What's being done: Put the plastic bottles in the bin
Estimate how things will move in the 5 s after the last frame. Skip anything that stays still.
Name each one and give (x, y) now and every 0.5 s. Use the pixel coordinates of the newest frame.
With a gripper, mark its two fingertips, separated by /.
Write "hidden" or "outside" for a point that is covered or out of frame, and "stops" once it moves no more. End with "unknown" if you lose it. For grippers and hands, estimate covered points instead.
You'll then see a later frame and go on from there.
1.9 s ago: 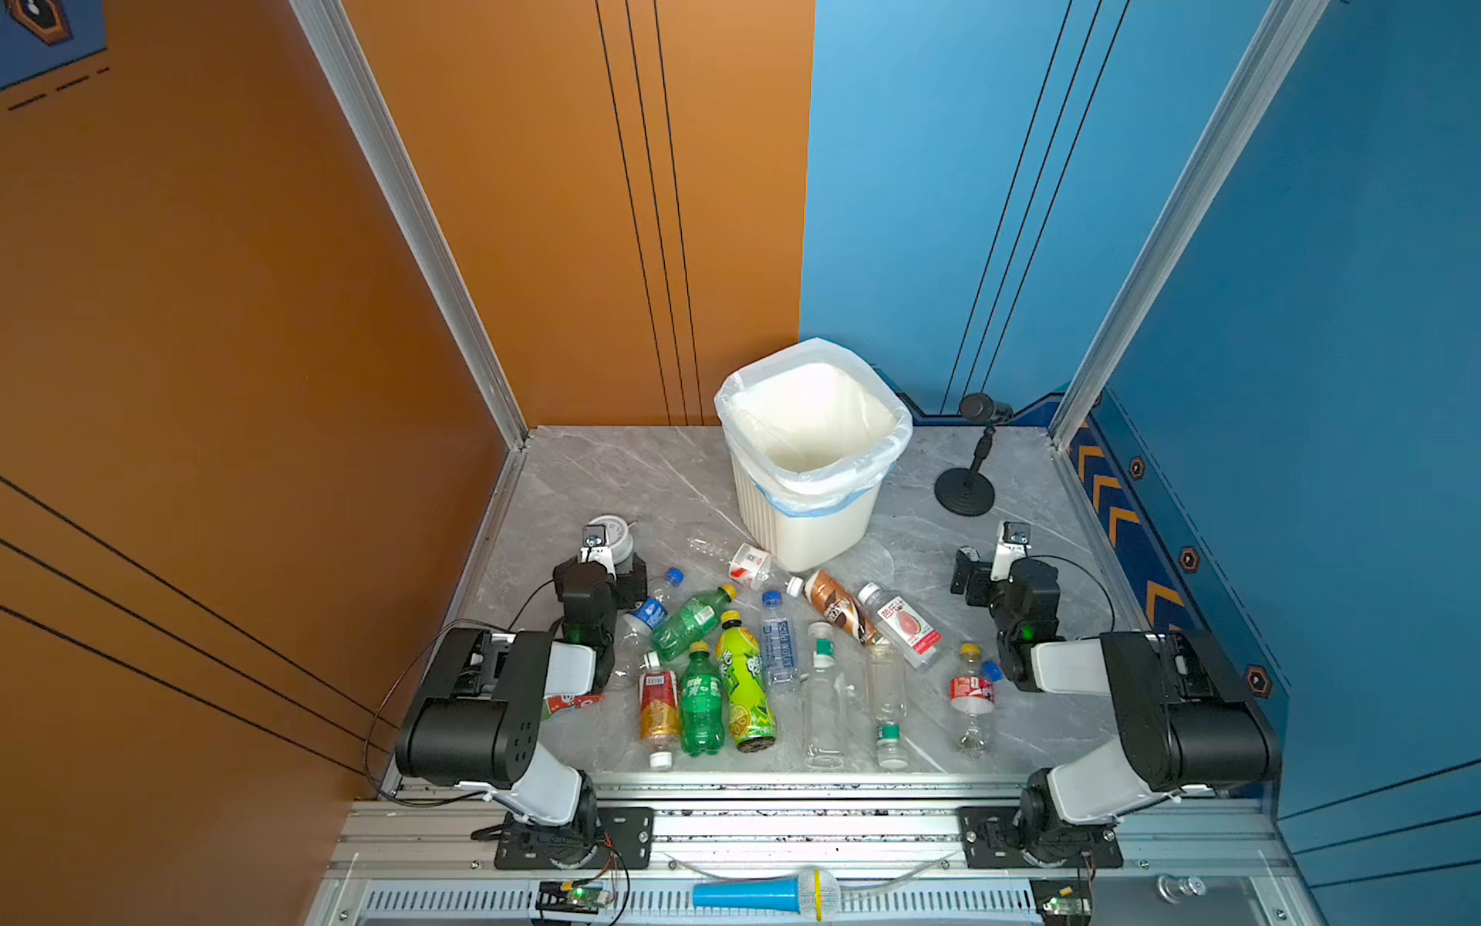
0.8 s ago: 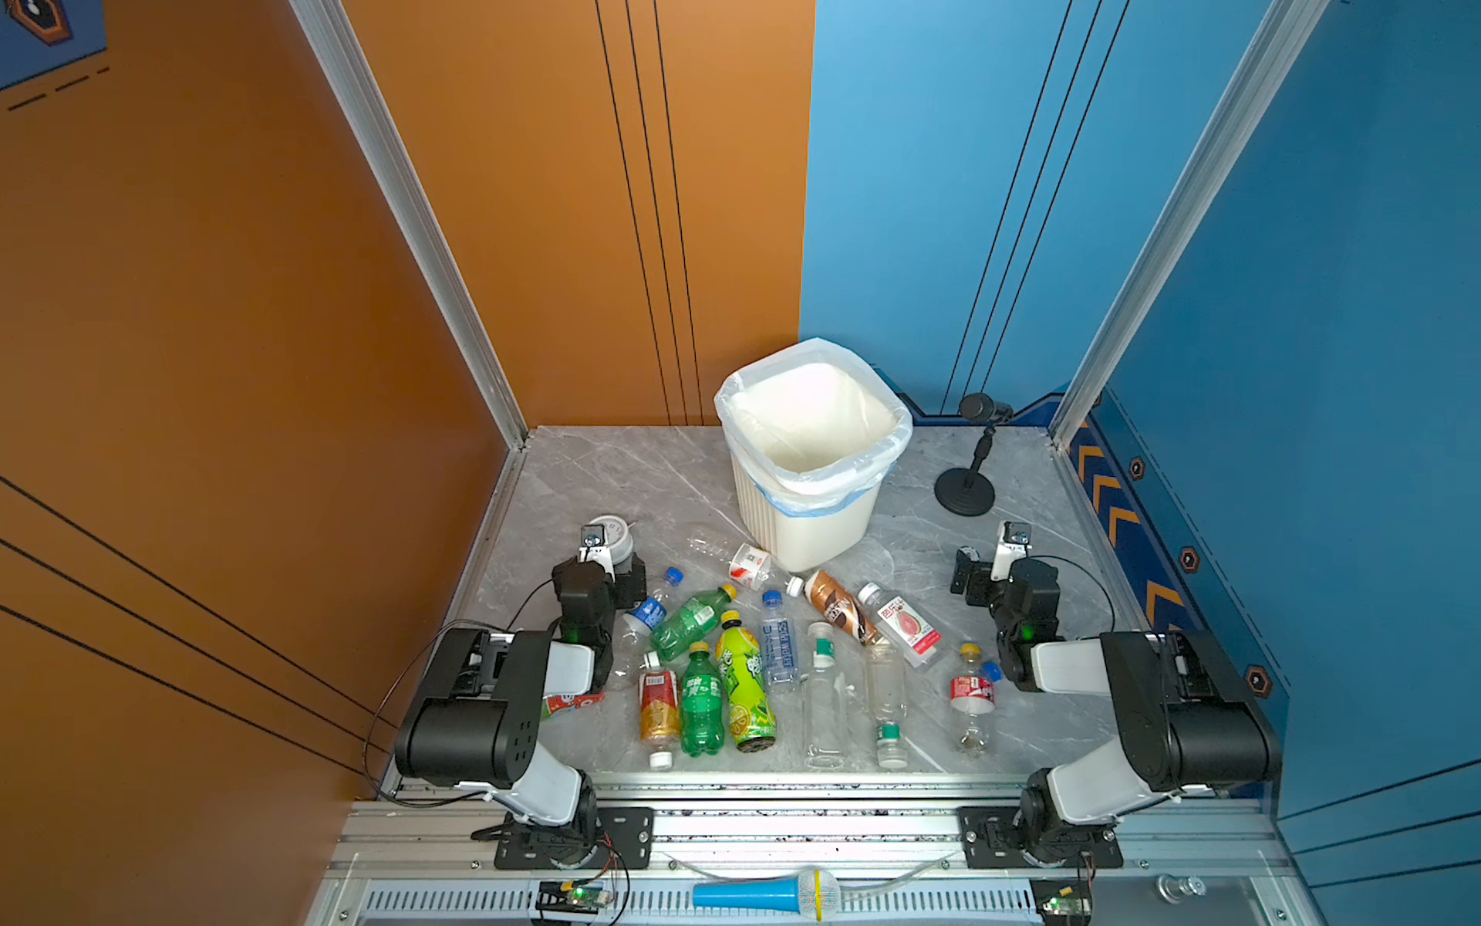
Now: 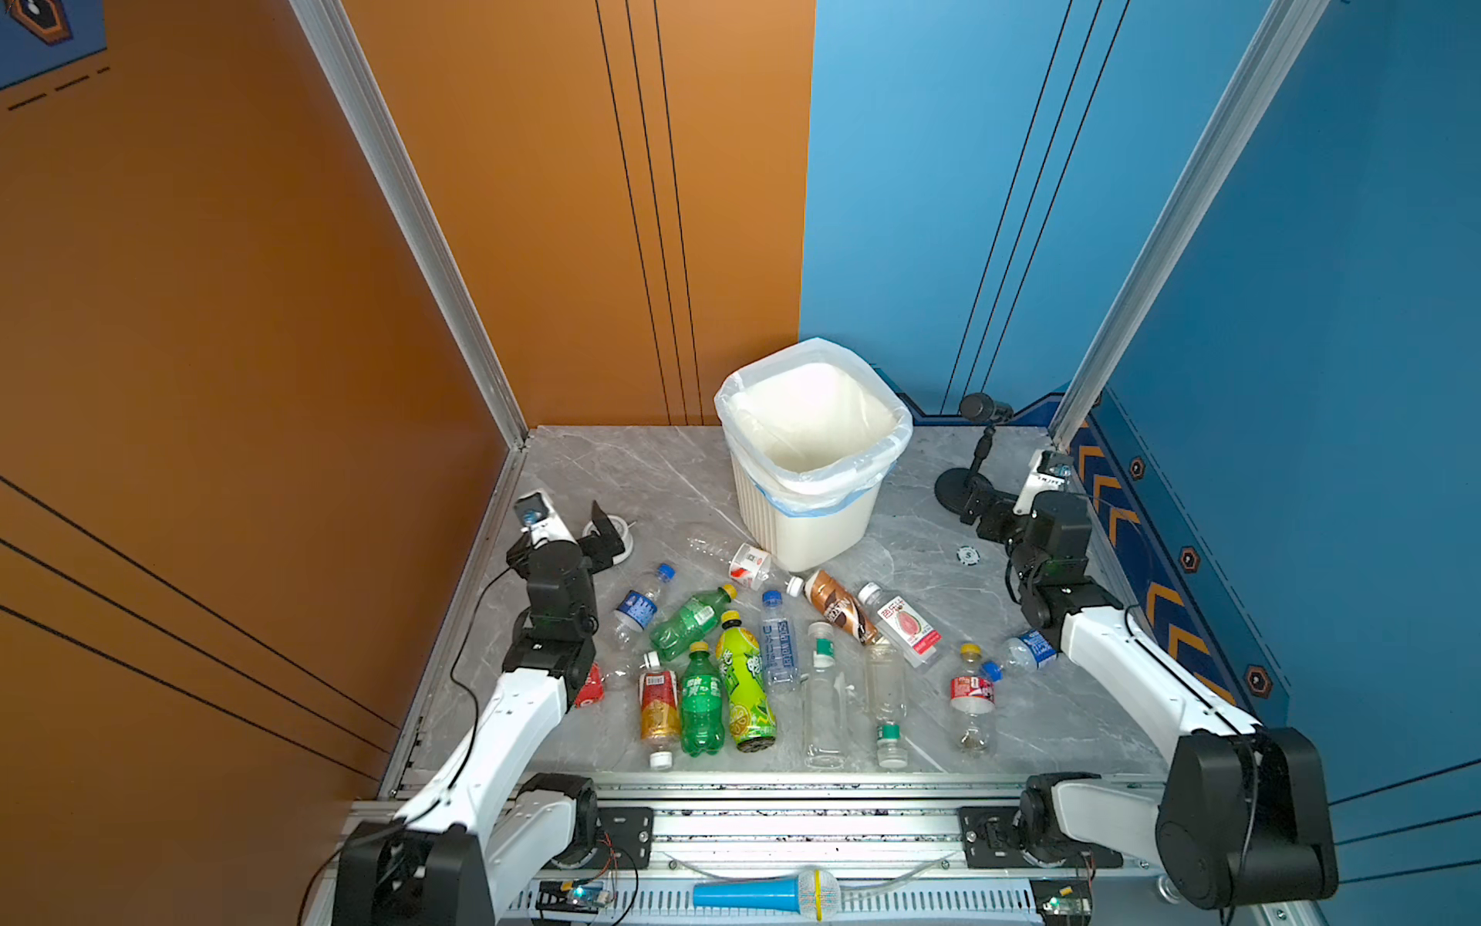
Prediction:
clear bottle with white and pink label: (903, 623) (903, 623) (906, 623) (909, 620) (913, 613) (946, 545) (922, 421) (835, 392) hidden hidden hidden
robot's left gripper: (537, 529)/(596, 506) (538, 569)/(591, 537) (543, 571)/(595, 539) (541, 573)/(591, 539) (541, 581)/(588, 545) (539, 585)/(585, 547) (544, 592)/(589, 554) (550, 603)/(595, 564) (555, 607)/(600, 569) (573, 597)/(620, 563) (617, 591)/(672, 579)
robot's right gripper: (972, 483)/(1031, 498) (888, 582)/(942, 581) (876, 617)/(930, 610) (882, 609)/(930, 605) (892, 597)/(928, 598) (927, 525)/(966, 531) (922, 394)/(965, 398) (806, 363)/(843, 361) (796, 373)/(854, 367) (892, 480)/(950, 480) (896, 485)/(952, 490)

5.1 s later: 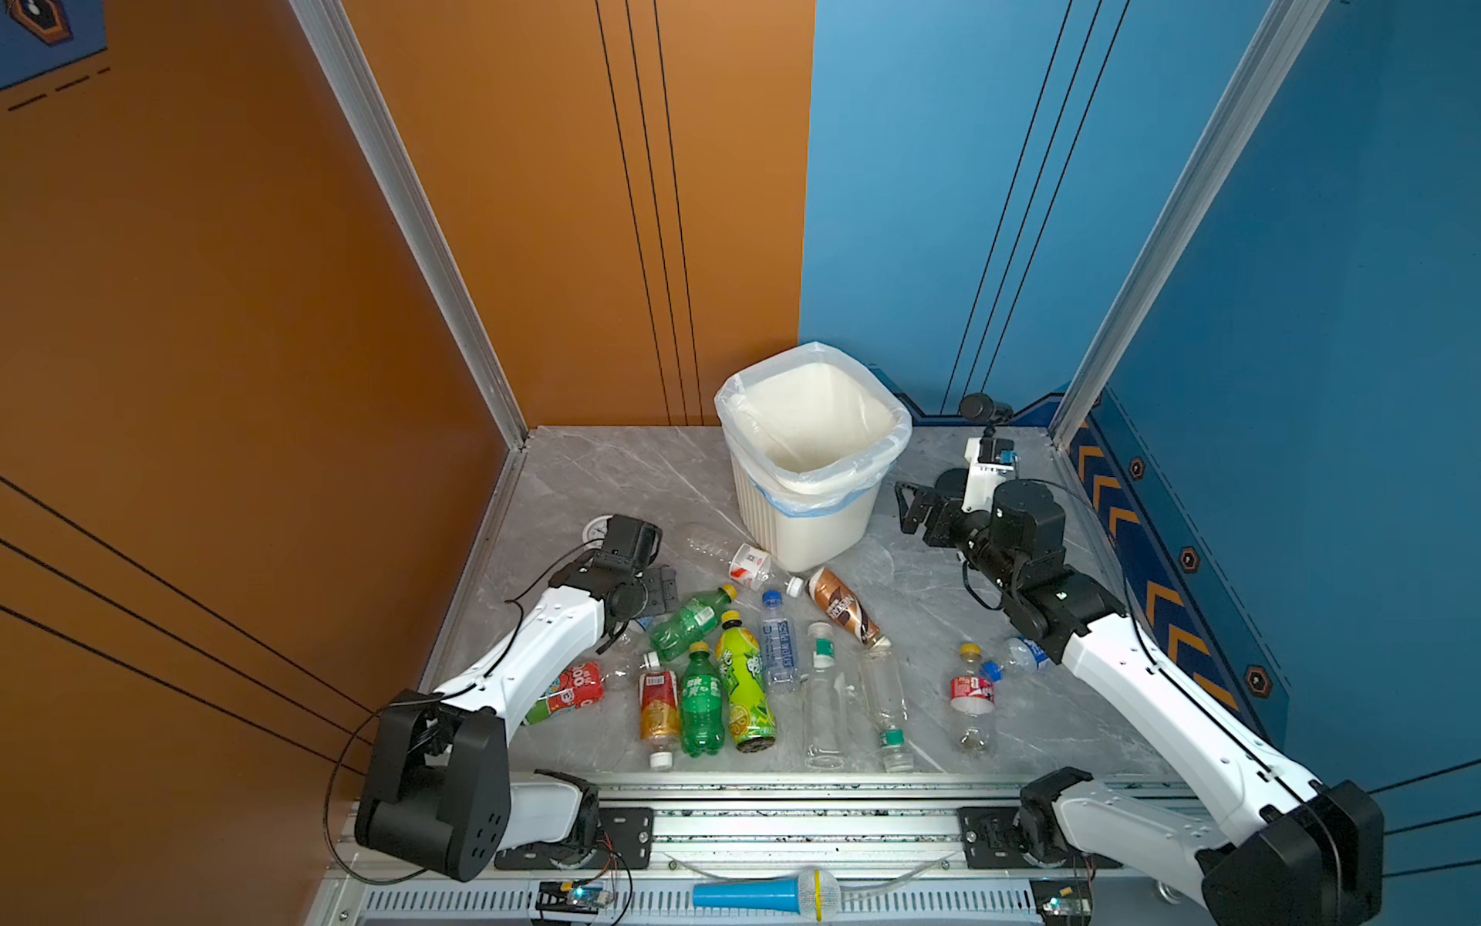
clear bottle with dark blue label and blue cap: (639, 609) (639, 609) (634, 604) (632, 604) (634, 600) (629, 516) (701, 412) (801, 375) hidden hidden hidden
robot's left gripper: (610, 601)/(665, 591) (610, 600)/(664, 595) (621, 586)/(654, 583) (614, 589)/(656, 583) (621, 585)/(654, 580) (617, 505)/(651, 494) (695, 394)/(727, 390) (795, 351)/(825, 350) (772, 371)/(825, 372) (658, 503)/(718, 497) (625, 525)/(686, 511)
robot's right gripper: (898, 485)/(953, 490) (904, 482)/(959, 489) (915, 480)/(969, 490) (931, 477)/(985, 490) (935, 477)/(988, 493) (938, 475)/(990, 492) (936, 479)/(987, 497) (939, 511)/(989, 530) (919, 545)/(971, 562) (865, 659)/(920, 663) (857, 690)/(915, 688)

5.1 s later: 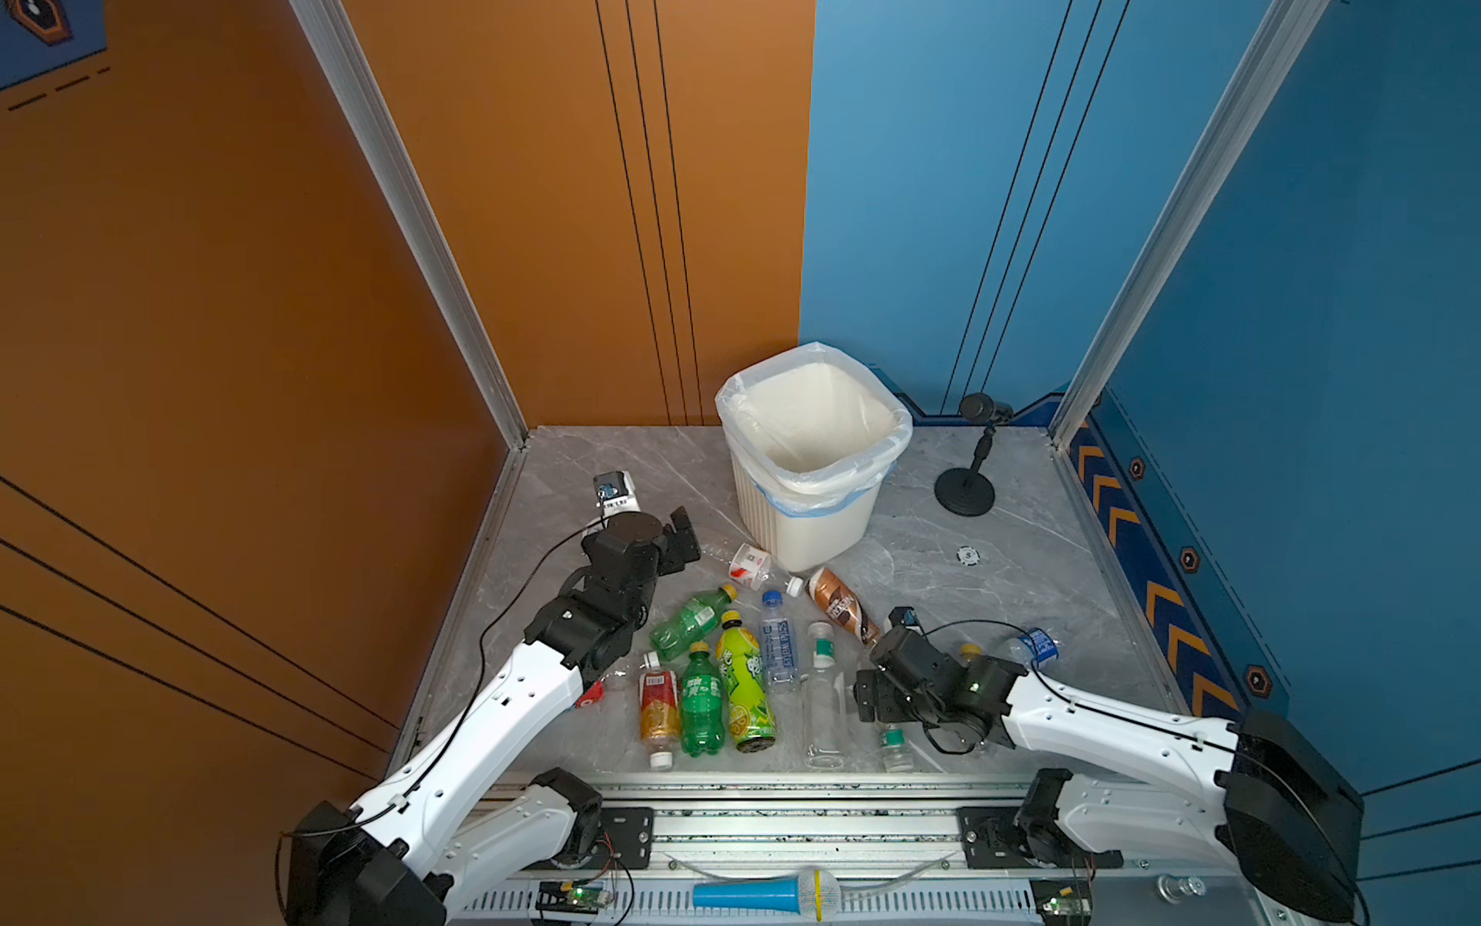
slim clear bottle with green band: (886, 704) (886, 704) (907, 634) (884, 455) (845, 363) hidden hidden hidden hidden hidden hidden
robot's left gripper: (622, 526)/(683, 511) (606, 537)/(665, 515) (604, 545)/(659, 520) (595, 572)/(649, 544) (581, 594)/(634, 562) (578, 598)/(632, 566) (583, 616)/(633, 579) (565, 677)/(605, 624) (576, 716)/(604, 656) (583, 699)/(600, 650) (584, 684)/(593, 647)
robot's right gripper: (856, 692)/(912, 690) (860, 687)/(894, 684) (886, 608)/(920, 608) (866, 413)/(902, 413) (809, 352)/(842, 351) (810, 365)/(866, 365) (876, 479)/(933, 484) stops

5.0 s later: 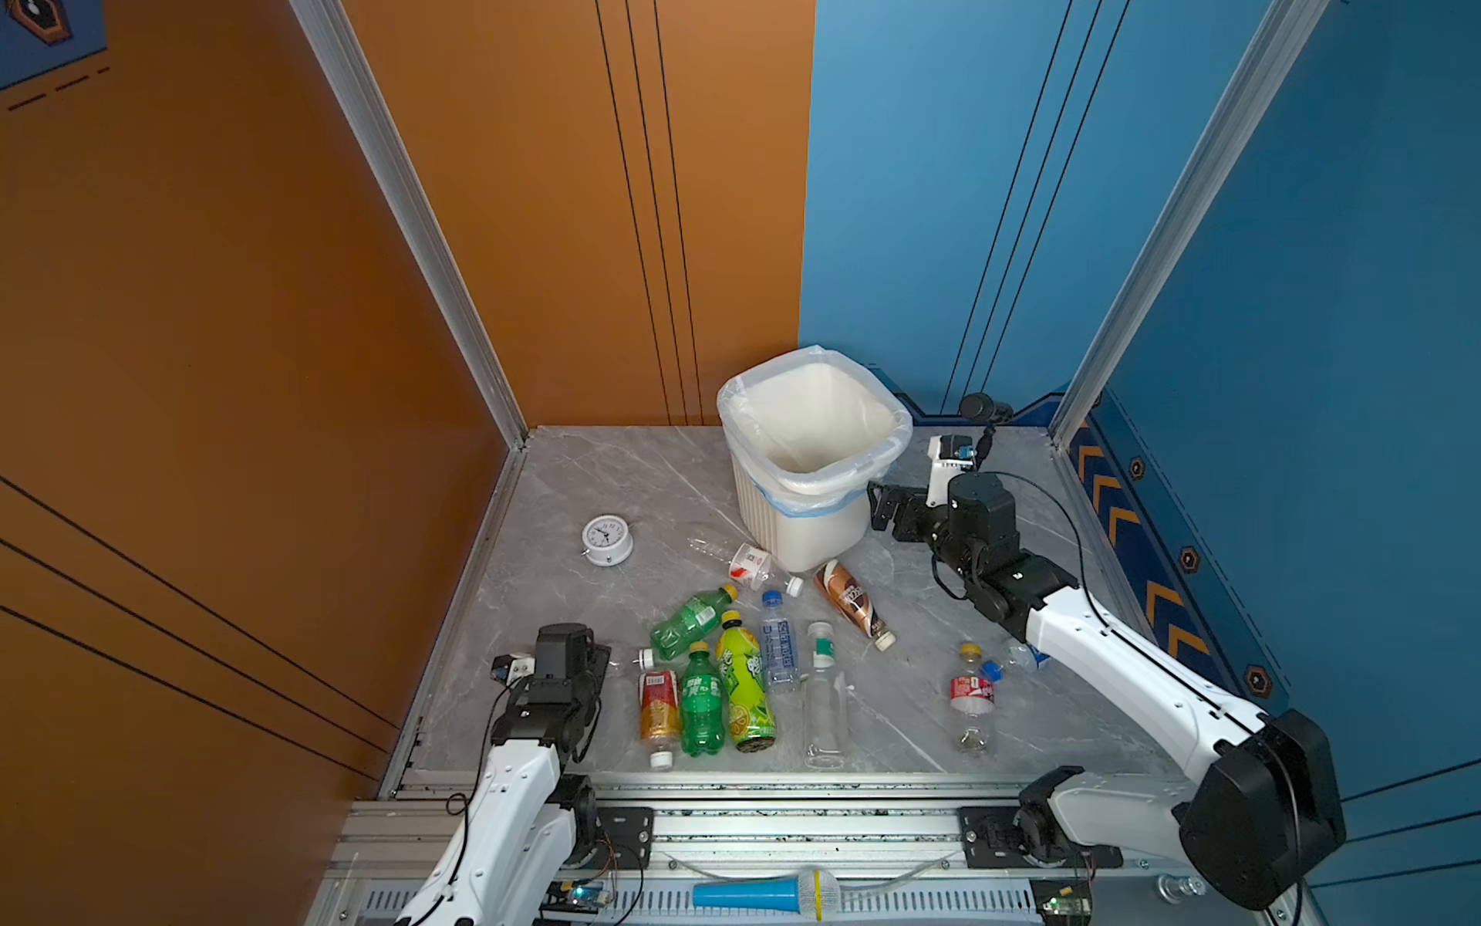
clear bottle with colourful red label: (574, 676) (572, 664) (599, 540) (664, 388) (773, 348) (798, 427) (787, 468) stops
robot's left gripper: (584, 684)/(593, 647) (580, 672)/(588, 640) (559, 555)/(576, 528) (665, 391)/(696, 380) (775, 353)/(806, 350) (773, 377)/(827, 375) (687, 461)/(745, 458) (641, 533)/(698, 519) (625, 548)/(680, 528) (610, 561)/(661, 536) (599, 566)/(649, 538)
robot's right gripper: (870, 485)/(926, 489) (870, 485)/(926, 489) (871, 485)/(927, 489) (880, 481)/(937, 486) (888, 494)/(944, 501) (890, 495)/(946, 503) (885, 500)/(939, 509) (864, 526)/(917, 534) (813, 654)/(870, 650) (803, 706)/(860, 693) (808, 707)/(847, 697)

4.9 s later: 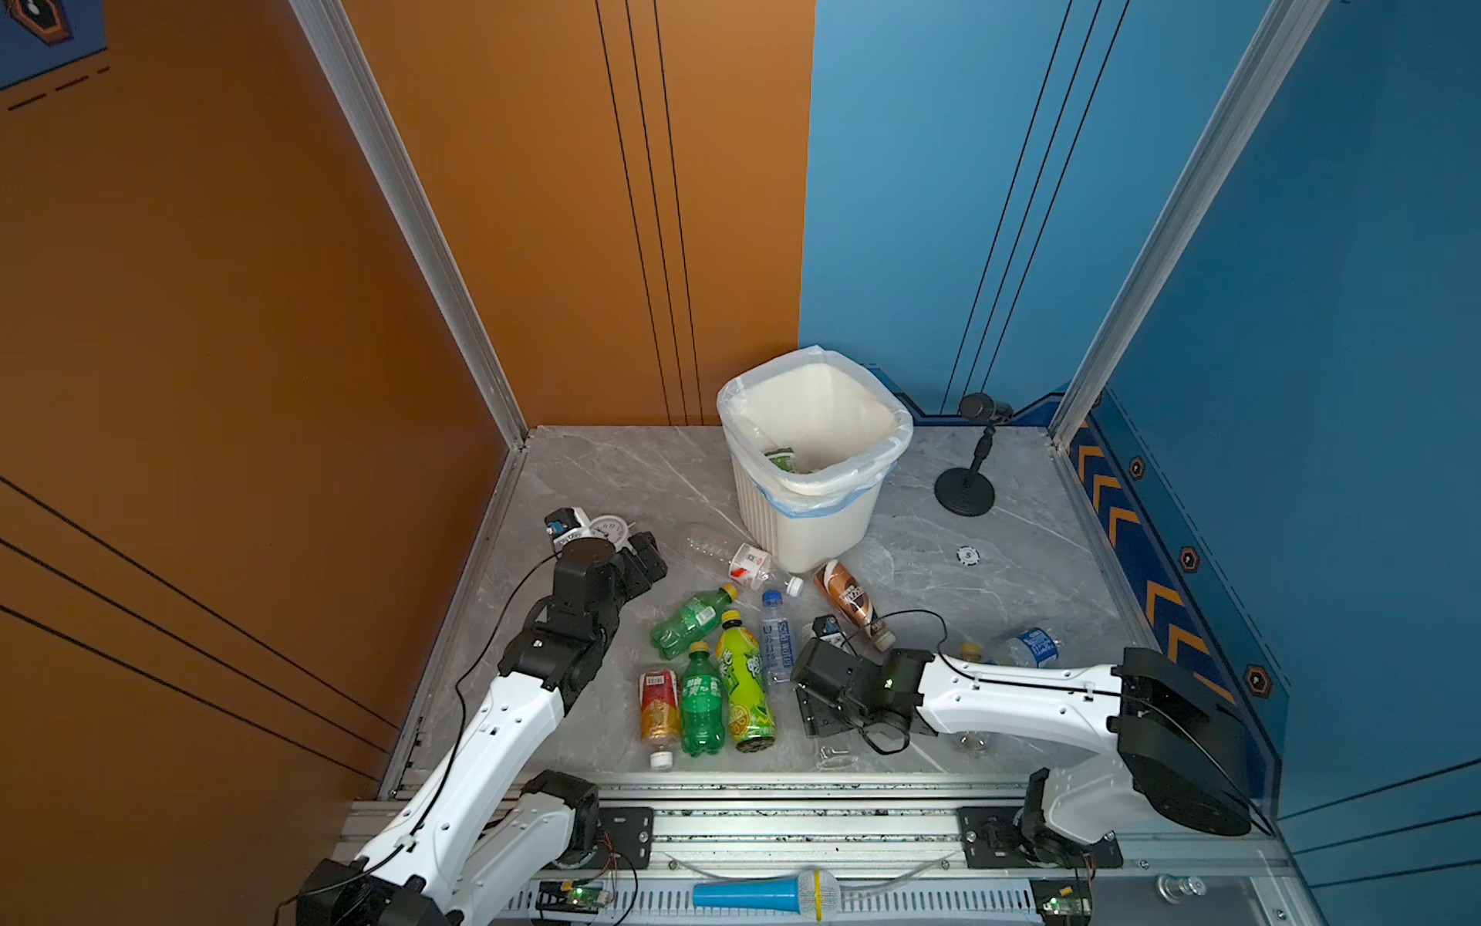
square clear bottle with green neck label: (826, 699) (824, 685) (824, 630) (780, 488) (804, 370) (796, 398) (808, 470) stops
robot's left gripper: (601, 564)/(651, 536) (597, 573)/(646, 542) (601, 578)/(648, 546) (590, 598)/(636, 564) (579, 616)/(625, 579) (578, 617)/(624, 580) (584, 620)/(628, 582) (601, 645)/(649, 610) (626, 693)/(679, 665) (636, 703)/(682, 682) (643, 702)/(678, 686)
robot's right gripper: (804, 709)/(849, 697) (810, 695)/(842, 687) (814, 643)/(845, 633) (762, 506)/(794, 494) (789, 377)/(822, 371) (767, 391)/(821, 382) (860, 427)/(922, 421) (879, 487)/(937, 491) stops

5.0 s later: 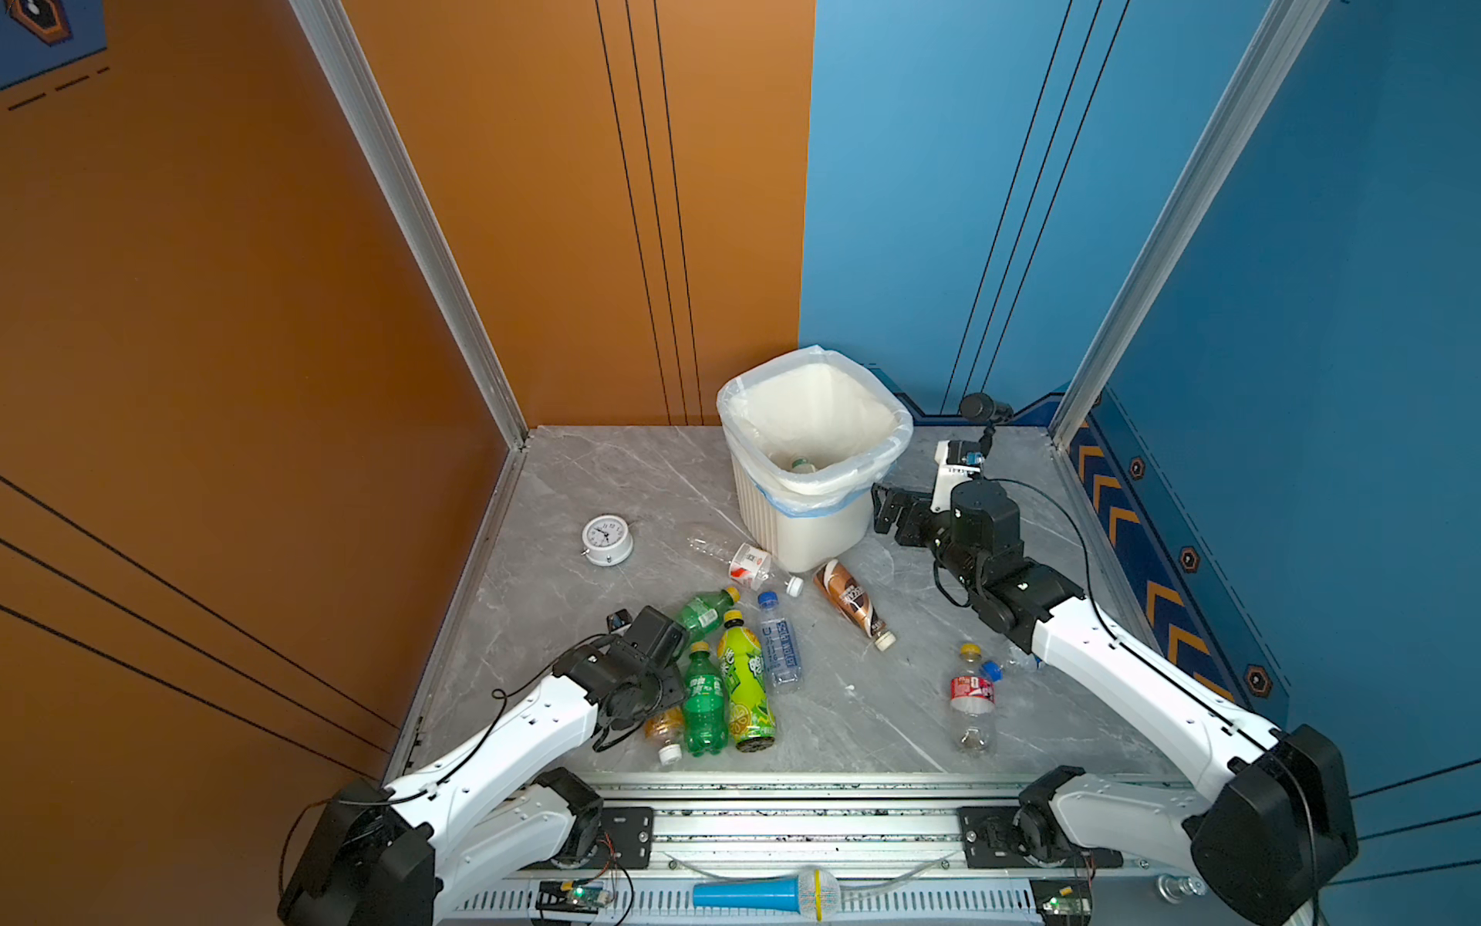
amber tea bottle with white cap: (659, 708) (639, 651) (689, 469) (744, 369) (766, 352) hidden hidden hidden hidden hidden hidden
robot's left gripper: (643, 702)/(678, 686) (622, 641)/(653, 626) (663, 445)/(695, 439) (732, 342)/(764, 342) (748, 334)/(779, 335) (714, 354)/(771, 353) (622, 526)/(679, 512) (594, 573)/(647, 548) (578, 591)/(628, 561) stops
robot's right gripper: (875, 487)/(930, 494) (874, 486)/(929, 493) (887, 483)/(943, 491) (895, 488)/(951, 496) (903, 490)/(960, 499) (904, 491)/(960, 500) (882, 503)/(936, 513) (794, 581)/(846, 578) (764, 645)/(815, 633) (758, 648)/(802, 637) (763, 651)/(798, 642)

